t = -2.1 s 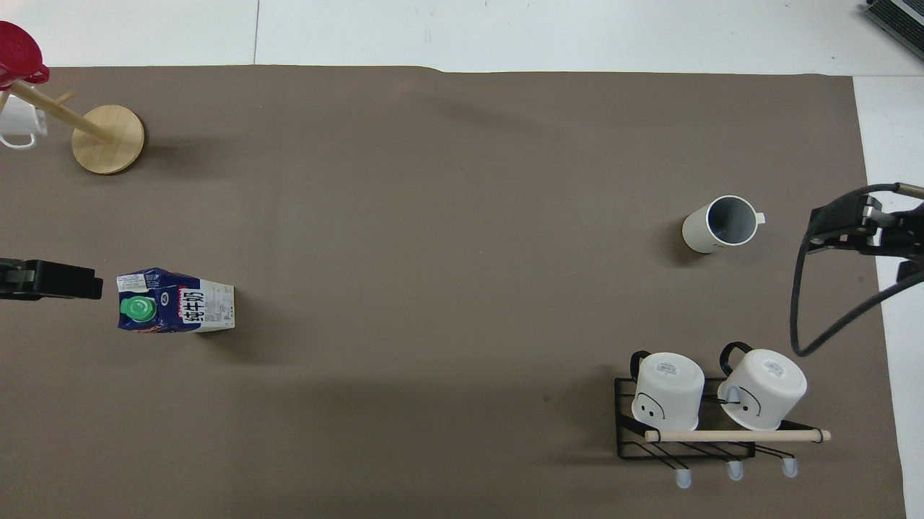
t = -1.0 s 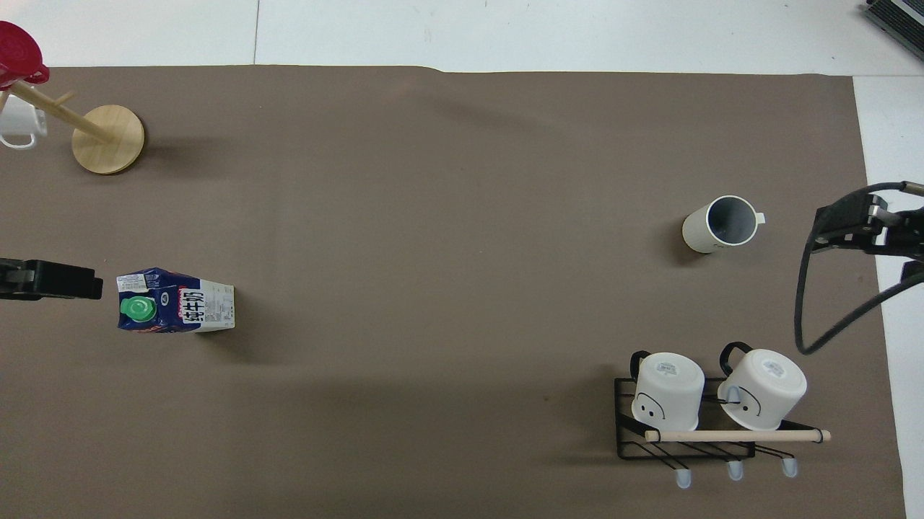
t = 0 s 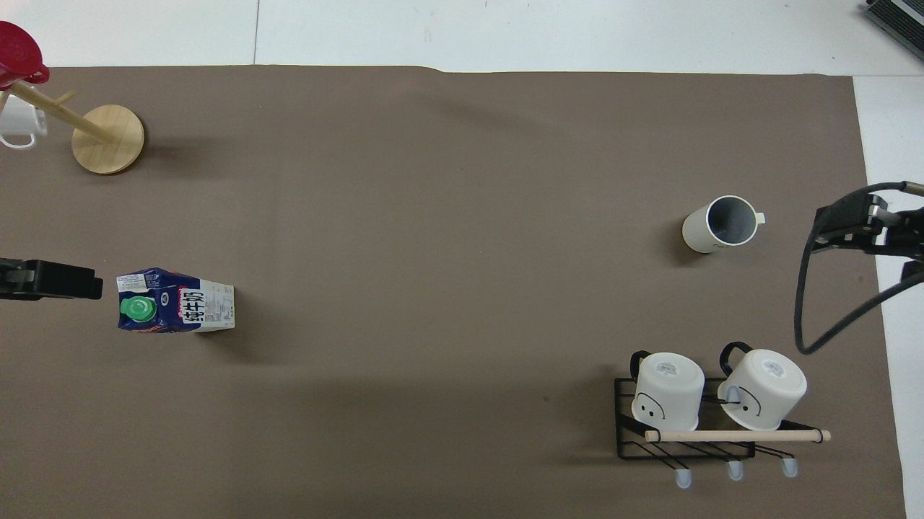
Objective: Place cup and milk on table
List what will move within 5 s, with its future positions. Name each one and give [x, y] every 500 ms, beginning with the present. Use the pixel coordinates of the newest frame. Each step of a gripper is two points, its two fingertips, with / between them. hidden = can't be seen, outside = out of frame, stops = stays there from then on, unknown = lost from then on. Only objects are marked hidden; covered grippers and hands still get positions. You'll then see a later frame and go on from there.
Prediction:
white cup with grey interior: [722, 225] [722, 225] [722, 225] [722, 225] [722, 225] [722, 225] [722, 225] [722, 225] [722, 225] [719, 225] [692, 218]
robot's right gripper: [906, 271]/[817, 243] [906, 271]/[817, 243] [906, 271]/[817, 243] [906, 265]/[816, 242] [905, 259]/[815, 236] [876, 228]/[795, 215] [796, 206]/[732, 198] [745, 215]/[692, 208] [726, 225]/[677, 220] [699, 224]/[688, 223] [682, 210]/[680, 209]

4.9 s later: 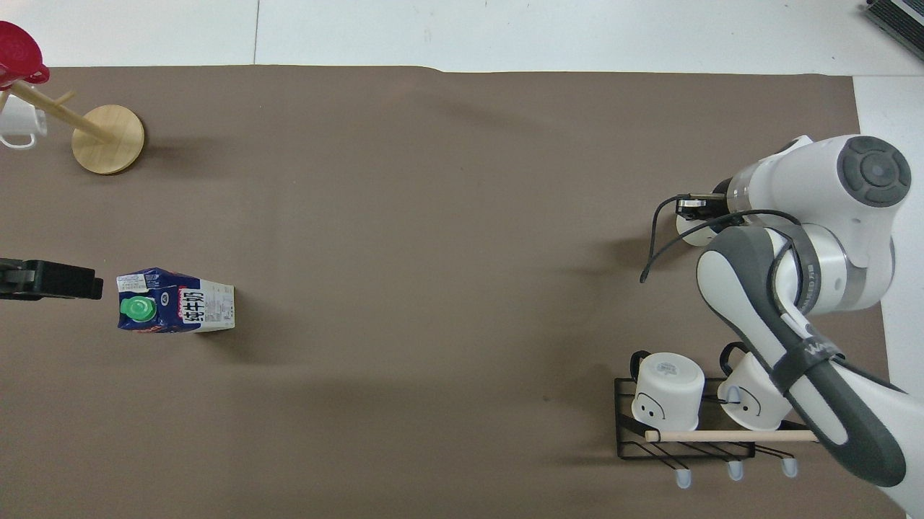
white cup with grey interior: [715, 219] [634, 216] [561, 233] hidden hidden [427, 291] hidden hidden [426, 294] stops
blue milk carton with green cap: [176, 301] [176, 301] [176, 301] [176, 301] [176, 301] [176, 301] [176, 301] [176, 301] [174, 300] [165, 295] [222, 275]
robot's left gripper: [86, 286]/[0, 285] [86, 286]/[0, 285] [86, 286]/[0, 285] [86, 286]/[0, 285] [87, 291]/[1, 291] [84, 291]/outside [130, 305]/[56, 302] [158, 302]/[92, 296] [172, 295]/[119, 290] [157, 291]/[131, 289] [201, 263]/[174, 265]
robot's right gripper: [694, 214]/[691, 214] [620, 205]/[618, 205] [529, 232]/[526, 231] [477, 244]/[474, 243] [417, 264]/[414, 263] [402, 286]/[399, 286] [411, 289]/[401, 288] [430, 284]/[378, 277] [507, 237]/[443, 218] [699, 212]/[626, 188] [853, 230]/[772, 206]

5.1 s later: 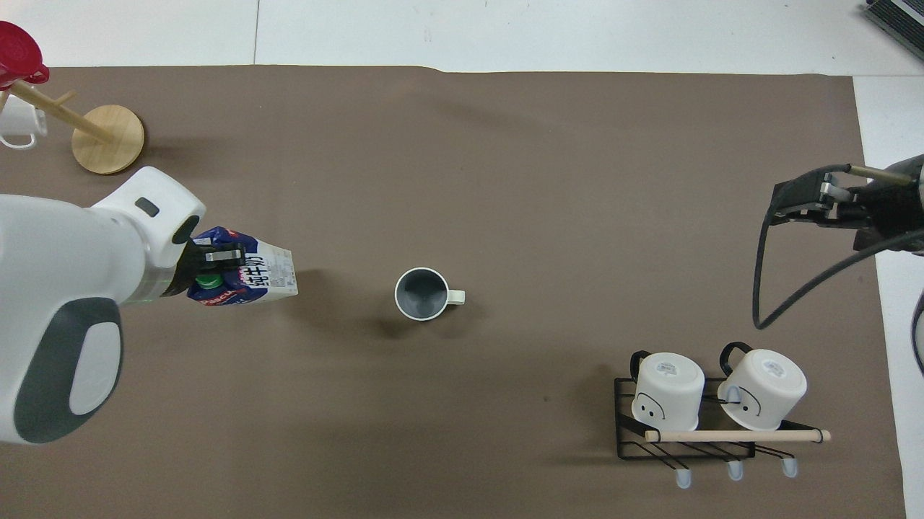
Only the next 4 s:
blue milk carton with green cap: [241, 268] [309, 281] [330, 283] stops
robot's left gripper: [235, 258]/[209, 262] [307, 270]/[282, 275] [329, 271]/[305, 276] [337, 269]/[298, 276] [345, 261]/[285, 274] [266, 261]/[194, 266] [149, 266]/[69, 266] [102, 275]/[15, 275] [94, 273]/[6, 274]

